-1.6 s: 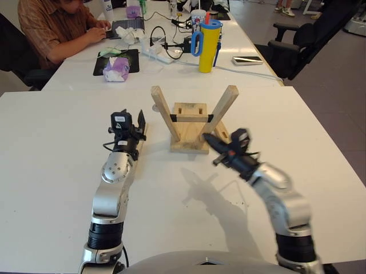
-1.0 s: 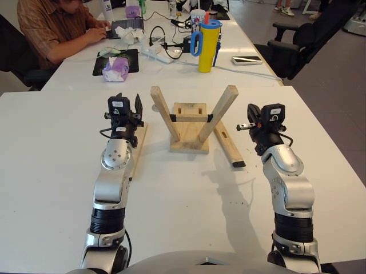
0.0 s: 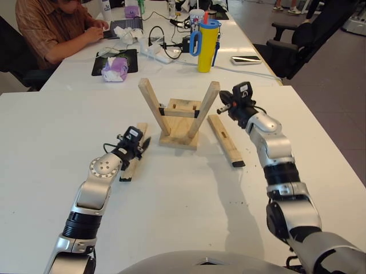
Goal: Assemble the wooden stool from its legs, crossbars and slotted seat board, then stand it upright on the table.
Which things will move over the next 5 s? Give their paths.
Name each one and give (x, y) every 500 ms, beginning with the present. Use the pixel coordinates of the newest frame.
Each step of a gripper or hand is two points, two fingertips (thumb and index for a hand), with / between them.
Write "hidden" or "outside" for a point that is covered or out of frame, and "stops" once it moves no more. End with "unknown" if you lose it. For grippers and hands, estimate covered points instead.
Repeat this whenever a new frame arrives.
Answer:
wooden stool seat with two legs and crossbar: (180, 118) (175, 127) (170, 137) (170, 139) (181, 137) (186, 135) (188, 134) stops
left gripper: (136, 132)/(151, 136) (151, 147)/(164, 156) (165, 162)/(177, 175) (169, 166)/(180, 181) (156, 148)/(167, 158) (141, 143)/(151, 149) (125, 147)/(136, 150) (116, 150)/(126, 152) (118, 151)/(128, 153) stops
right gripper: (219, 92)/(222, 91) (207, 109)/(209, 107) (195, 125)/(197, 124) (200, 142)/(200, 139) (180, 164)/(181, 162) (179, 163)/(181, 161) (191, 150)/(193, 148) (198, 141)/(200, 139) (196, 143)/(198, 141) (195, 145)/(197, 143) (194, 145)/(196, 143)

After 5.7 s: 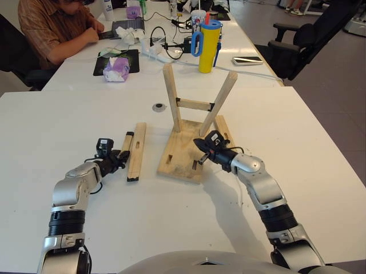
short wooden crossbar with black ends: (126, 147) (140, 124) (164, 88) (187, 94) (189, 94) (205, 103) (224, 113) (239, 122) (237, 124) (234, 126) (233, 126)
left gripper: (120, 150)/(130, 151) (132, 127)/(141, 132) (153, 93)/(163, 101) (177, 97)/(186, 106) (177, 97)/(187, 109) (173, 112)/(183, 124) (167, 129)/(178, 143) (163, 143)/(175, 158) stops
right gripper: (193, 140)/(195, 139) (193, 120)/(196, 118) (195, 84)/(198, 83) (197, 69)/(207, 67) (199, 71)/(208, 69) (214, 82)/(223, 80) (233, 95)/(241, 93) (247, 106)/(255, 104) (242, 108)/(249, 105) (237, 111)/(243, 108) (234, 113)/(242, 111)

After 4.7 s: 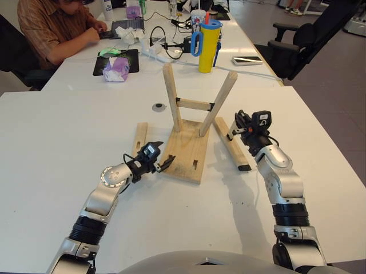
wooden stool seat with two legs and crossbar: (189, 133) (189, 133) (189, 133) (181, 129) (175, 126) stops
left gripper: (164, 142)/(176, 156) (163, 142)/(175, 156) (174, 146)/(184, 162) (175, 143)/(185, 158) (172, 140)/(183, 155) (171, 140)/(182, 155) (170, 140)/(182, 154) (170, 139)/(181, 153) (168, 139)/(180, 152) (164, 141)/(177, 154) (168, 140)/(181, 153)
right gripper: (236, 113)/(241, 110) (232, 114)/(242, 111) (232, 94)/(246, 90) (215, 85)/(231, 80) (219, 68)/(236, 63) (226, 74)/(242, 71) (228, 74)/(244, 70) (230, 49)/(247, 42) (222, 72)/(238, 62) (235, 151)/(248, 144) (230, 152)/(246, 148)
hand on the right: (102, 30)/(106, 30) (100, 30)/(104, 30) (100, 30)/(104, 30) (100, 30)/(104, 30) (97, 30)/(101, 31) (96, 32)/(100, 32) (98, 32)/(102, 32) (99, 30)/(103, 30) (97, 30)/(101, 30) (94, 30)/(98, 32) (97, 29)/(101, 29)

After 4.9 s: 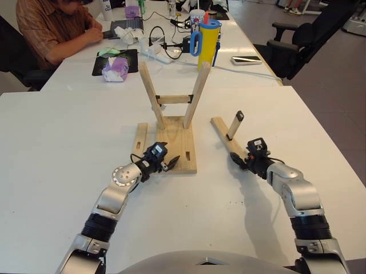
short wooden crossbar with black ends: (235, 126) (238, 120) (278, 39) (251, 62) (224, 84) (209, 90) (145, 71) (143, 83) (160, 104) (175, 122) (180, 125)
slotted wooden leg with black tip: (231, 143) (231, 139) (237, 45) (213, 78) (190, 111) (180, 115) (119, 92) (117, 99) (133, 116) (147, 130) (151, 130)
left gripper: (168, 143)/(180, 156) (170, 128)/(185, 140) (168, 102)/(183, 110) (176, 99)/(186, 102) (184, 95)/(189, 95) (171, 102)/(176, 102) (115, 84)/(120, 84) (115, 91)/(120, 94) (133, 106)/(138, 113) (148, 118)/(153, 129) (154, 118)/(158, 130)
right gripper: (230, 153)/(246, 148) (229, 149)/(242, 146) (234, 78)/(242, 79) (224, 109)/(232, 106) (214, 140)/(222, 132) (214, 139)/(213, 133) (186, 171)/(188, 154) (183, 178)/(186, 159) (188, 176)/(191, 157) (192, 175)/(194, 156) (192, 175)/(194, 156)
hand on the right: (97, 29)/(101, 30) (98, 29)/(102, 29) (99, 28)/(103, 29) (99, 28)/(103, 29) (100, 29)/(104, 29) (99, 29)/(103, 29) (100, 29)/(104, 29) (102, 29)/(107, 29) (105, 28)/(110, 28) stops

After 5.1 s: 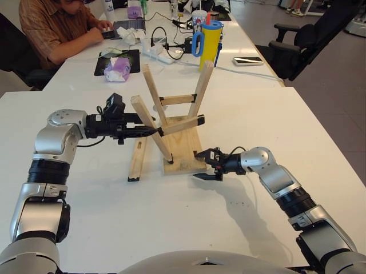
short wooden crossbar with black ends: (181, 126) (186, 140) (184, 142) (180, 141) (175, 140) stops
slotted wooden leg with black tip: (152, 130) (156, 136) (154, 138) (149, 138) (144, 135) stops
slotted wooden leg with black tip: (138, 152) (138, 152) (137, 153) (136, 153) (133, 152) (120, 109) (112, 20) (263, 54) (257, 122) (252, 137) (234, 125)
left gripper: (155, 118)/(158, 131) (157, 128)/(162, 144) (133, 144)/(147, 152) (122, 157)/(139, 159) (124, 161)/(139, 162) (109, 121)/(126, 122) (101, 15)/(126, 18) (221, 92)/(244, 102) (213, 147)/(228, 161) (211, 153)/(222, 170) (185, 162)/(198, 179)
right gripper: (192, 175)/(194, 156) (192, 176)/(194, 158) (187, 175)/(192, 157) (181, 173)/(189, 156) (176, 172)/(185, 155) (184, 169)/(194, 155) (204, 161)/(216, 150) (234, 144)/(235, 136) (292, 103)/(266, 99) (275, 111)/(260, 109) (240, 111)/(241, 104)

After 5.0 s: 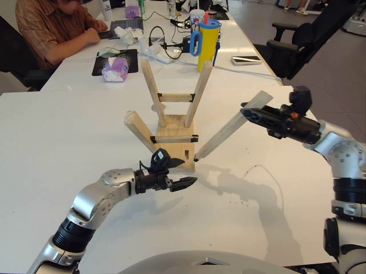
wooden stool seat with two legs and crossbar: (174, 124) (174, 124) (174, 124) (174, 125) (173, 125) (171, 126) (171, 125) (170, 124) (169, 123) (170, 122) (186, 122)
short wooden crossbar with black ends: (174, 139) (174, 139) (174, 139) (173, 140) (171, 141) (169, 141) (168, 140) (167, 139) (167, 137) (163, 136) (160, 132)
slotted wooden leg with black tip: (143, 134) (143, 134) (143, 134) (142, 135) (140, 136) (138, 136) (137, 135) (137, 133) (136, 132) (134, 128) (141, 116)
slotted wooden leg with black tip: (234, 125) (220, 127) (210, 130) (205, 133) (201, 135) (199, 136) (198, 135) (197, 134) (196, 133) (193, 134) (181, 141)
left gripper: (185, 162)/(198, 179) (181, 164)/(193, 182) (180, 165)/(191, 184) (182, 165)/(193, 183) (183, 164)/(193, 182) (184, 162)/(194, 180) (181, 163)/(192, 181) (178, 166)/(188, 183) (174, 168)/(185, 186) (157, 166)/(167, 182) (148, 153)/(161, 167)
right gripper: (240, 111)/(241, 104) (223, 115)/(224, 107) (210, 126)/(210, 113) (201, 134)/(201, 119) (197, 140)/(200, 125) (194, 147)/(202, 131) (202, 132)/(209, 118) (208, 105)/(212, 96) (213, 78)/(215, 75) (193, 109)/(195, 106) (180, 140)/(180, 137)
hand on the left: (97, 33)/(100, 37) (97, 33)/(100, 37) (99, 33)/(101, 37) (103, 34)/(105, 38) (104, 35)/(107, 40) (103, 36)/(106, 40) (102, 35)/(105, 39) (100, 34)/(103, 38) stops

